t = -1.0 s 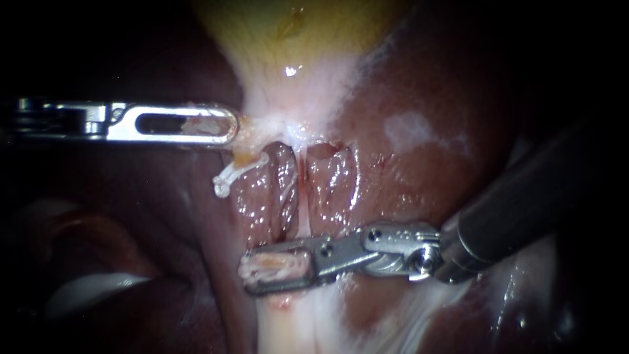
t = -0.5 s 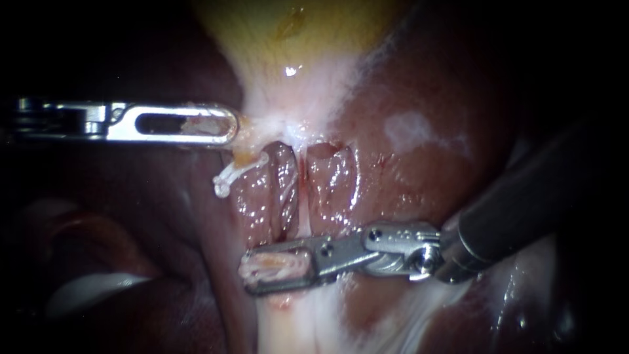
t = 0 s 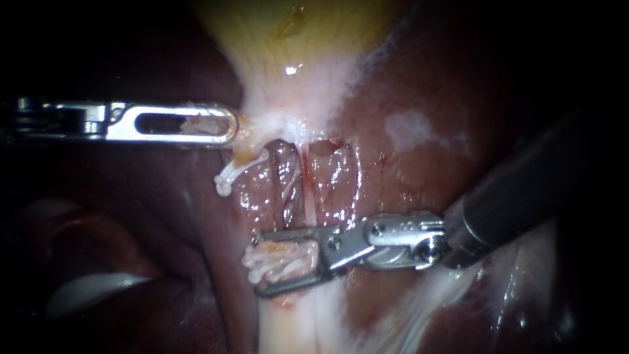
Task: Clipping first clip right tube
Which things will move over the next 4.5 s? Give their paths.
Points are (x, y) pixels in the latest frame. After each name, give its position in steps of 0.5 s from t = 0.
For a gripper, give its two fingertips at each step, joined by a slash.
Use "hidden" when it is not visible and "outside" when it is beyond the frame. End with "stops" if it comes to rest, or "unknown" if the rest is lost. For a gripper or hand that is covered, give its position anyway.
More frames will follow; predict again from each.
white surgical clip: (296, 259) (311, 247) (334, 232) (351, 220) (344, 217) (318, 227) (307, 238) (306, 249) (300, 250) (292, 250)
right gripper: (257, 237)/(259, 291) (272, 227)/(276, 282) (298, 211)/(300, 267) (317, 197)/(317, 251) (313, 195)/(310, 249) (287, 207)/(286, 258) (272, 221)/(277, 270) (267, 234)/(279, 282) (261, 234)/(271, 282) (253, 250)/(255, 264)

